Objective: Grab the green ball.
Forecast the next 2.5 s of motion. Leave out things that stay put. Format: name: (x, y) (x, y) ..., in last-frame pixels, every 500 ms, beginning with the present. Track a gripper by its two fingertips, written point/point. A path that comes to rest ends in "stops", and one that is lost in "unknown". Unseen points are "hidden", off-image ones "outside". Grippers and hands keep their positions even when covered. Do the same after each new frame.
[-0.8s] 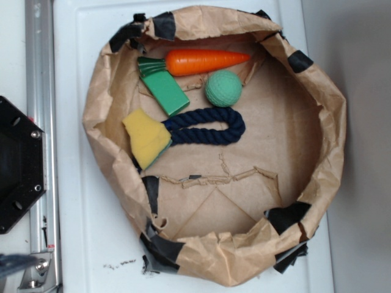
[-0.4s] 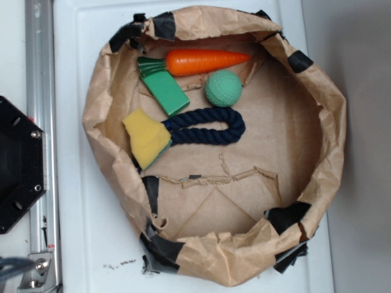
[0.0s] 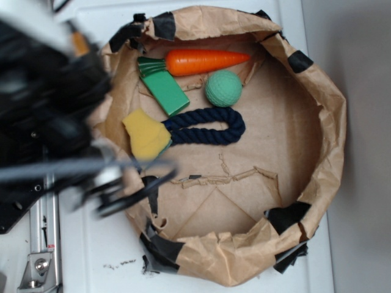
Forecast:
green dimpled ball: (224, 89) (224, 89) (224, 89) (224, 89) (225, 91) (216, 107)
black robot gripper: (52, 168)/(64, 110) (133, 139)/(142, 86) (180, 123)/(180, 72) (222, 109)/(211, 63) (234, 110)/(216, 71) (220, 128)/(208, 89)

